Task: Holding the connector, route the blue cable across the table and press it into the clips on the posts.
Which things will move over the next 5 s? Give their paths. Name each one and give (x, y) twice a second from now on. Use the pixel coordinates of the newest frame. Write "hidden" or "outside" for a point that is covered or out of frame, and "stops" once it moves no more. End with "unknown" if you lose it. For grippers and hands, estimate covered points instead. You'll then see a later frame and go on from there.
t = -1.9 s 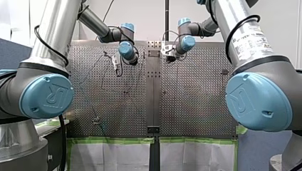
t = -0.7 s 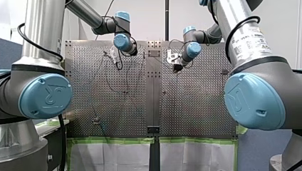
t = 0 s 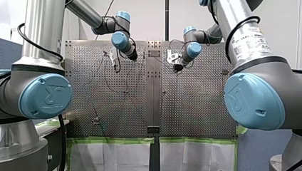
robot's left gripper: (135, 55) (134, 51) (141, 48) (152, 47) (162, 53) (167, 52) (162, 55) (157, 55) (155, 56) stops

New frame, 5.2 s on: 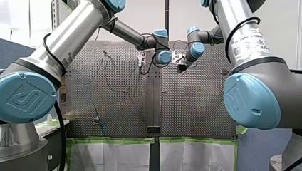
blue cable with connector: (127, 90) (127, 90) (127, 90) (127, 90) (128, 89) (129, 89) (130, 89) (131, 88) (132, 88) stops
robot's left gripper: (154, 58) (155, 58) (155, 60) (156, 56) (157, 64) (153, 77) (155, 92) (155, 98) (158, 99) (158, 92) (157, 90)
robot's right gripper: (179, 69) (179, 69) (181, 68) (182, 67) (182, 74) (183, 78) (182, 83) (182, 89) (184, 89) (187, 92) (190, 90)

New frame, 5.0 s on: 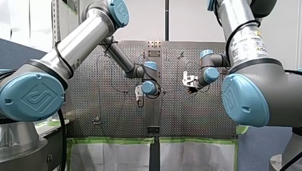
robot's left gripper: (157, 90) (153, 91) (154, 95) (158, 90) (168, 86) (175, 88) (175, 95) (177, 96) (178, 87) (179, 91) (180, 91)

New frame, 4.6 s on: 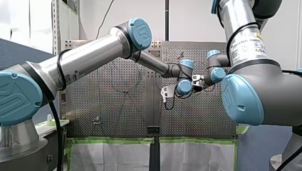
blue cable with connector: (134, 86) (134, 86) (134, 86) (135, 86) (135, 86) (135, 83) (136, 78) (136, 75) stops
robot's left gripper: (179, 91) (180, 92) (179, 93) (179, 93) (179, 90) (177, 81) (178, 66) (178, 55) (177, 55) (174, 57) (175, 57)
robot's right gripper: (194, 89) (194, 88) (194, 88) (194, 88) (194, 88) (195, 75) (195, 61) (195, 54) (196, 52) stops

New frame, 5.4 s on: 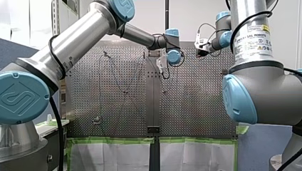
robot's left gripper: (176, 58) (177, 61) (180, 56) (173, 51) (169, 43) (167, 44) (166, 52) (164, 59) (161, 66) (158, 72) (154, 78)

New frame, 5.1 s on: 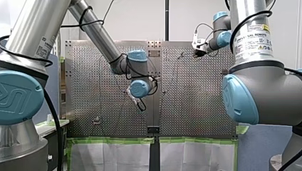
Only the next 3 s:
robot's left gripper: (154, 79) (149, 84) (144, 89) stops

